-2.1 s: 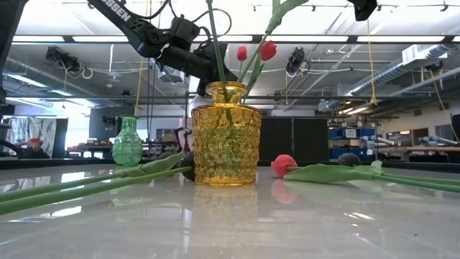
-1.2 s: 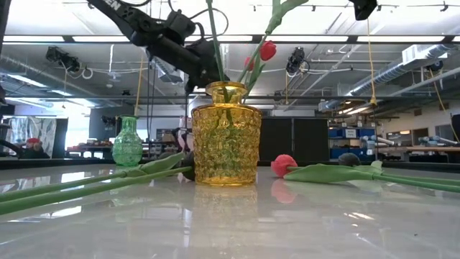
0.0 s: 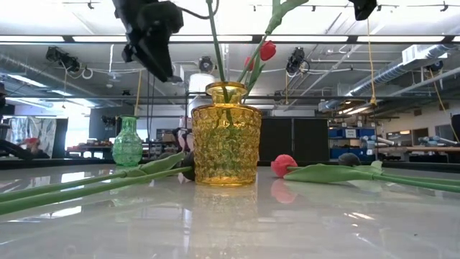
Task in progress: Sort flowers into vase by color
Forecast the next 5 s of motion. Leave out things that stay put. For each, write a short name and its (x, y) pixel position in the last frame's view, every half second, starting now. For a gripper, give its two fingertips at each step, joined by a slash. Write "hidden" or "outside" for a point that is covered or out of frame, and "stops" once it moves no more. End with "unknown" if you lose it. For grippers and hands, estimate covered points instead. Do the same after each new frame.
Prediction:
robot's left gripper: (165, 82)/(170, 78) (129, 76)/(136, 73) (105, 85)/(113, 78) (49, 116)/(56, 102) outside outside outside outside outside outside outside

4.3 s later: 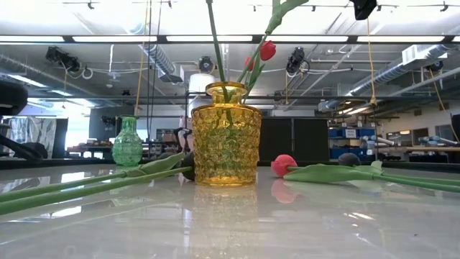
orange tulip: hidden hidden (20, 150) (35, 134) (61, 105) (87, 77) (112, 52) (138, 29) (164, 5) (185, 4) (149, 1)
robot's left gripper: outside outside outside outside (15, 99)/(13, 99) (71, 71)/(70, 71) (118, 40)/(117, 40) (136, 19)/(136, 19) outside outside outside

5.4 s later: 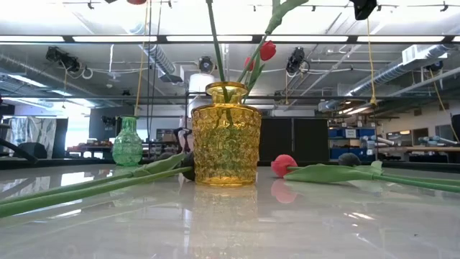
orange tulip: (142, 1) (170, 4) (175, 7) (181, 9) (185, 10) (211, 5) (233, 1) hidden hidden hidden hidden
robot's left gripper: outside (160, 4)/(160, 5) (166, 13)/(165, 14) (171, 8)/(171, 9) (172, 9)/(172, 9) (184, 3)/(183, 3) outside outside stops
robot's right gripper: outside outside outside outside outside outside outside/(217, 1) outside outside outside outside

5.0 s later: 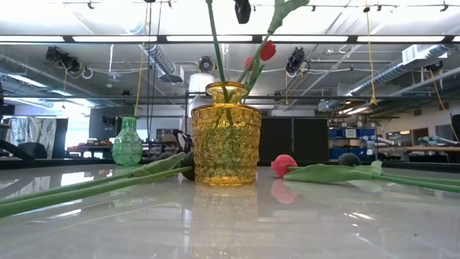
orange tulip: hidden hidden hidden hidden (235, 5) (235, 6) (243, 5) hidden hidden (342, 4) (354, 10)
robot's left gripper: outside outside outside outside outside outside outside outside (152, 0)/outside (143, 34)/(140, 25) (140, 53)/(138, 45)

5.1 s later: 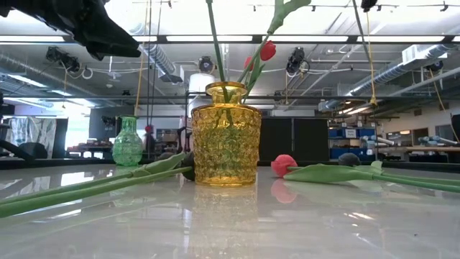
orange tulip: (356, 11) (368, 14) (337, 11) (294, 10) (268, 10) (251, 12) (247, 13) (241, 15) (236, 17) (233, 24) (230, 35)
orange tulip: (264, 42) (264, 42) (264, 42) (264, 42) (262, 43) (258, 46) (256, 48) (253, 49) (250, 50) stops

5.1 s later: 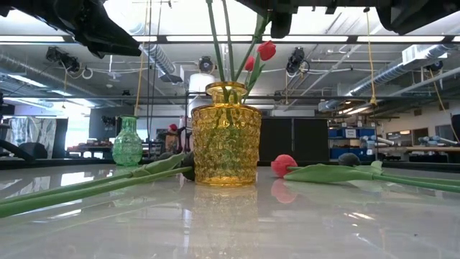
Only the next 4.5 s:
orange tulip: (229, 37) (215, 47) (211, 50) stops
black tulip: (388, 172) (388, 172) (388, 172) (388, 172) (388, 172) (388, 172) (388, 172) (387, 172) (381, 163) (372, 147)
robot's right gripper: outside outside outside outside (354, 69)/(363, 79) (344, 99)/(359, 107) (371, 147)/(390, 150) (356, 172)/(377, 175) (364, 172)/(371, 173) (361, 165)/(361, 165)

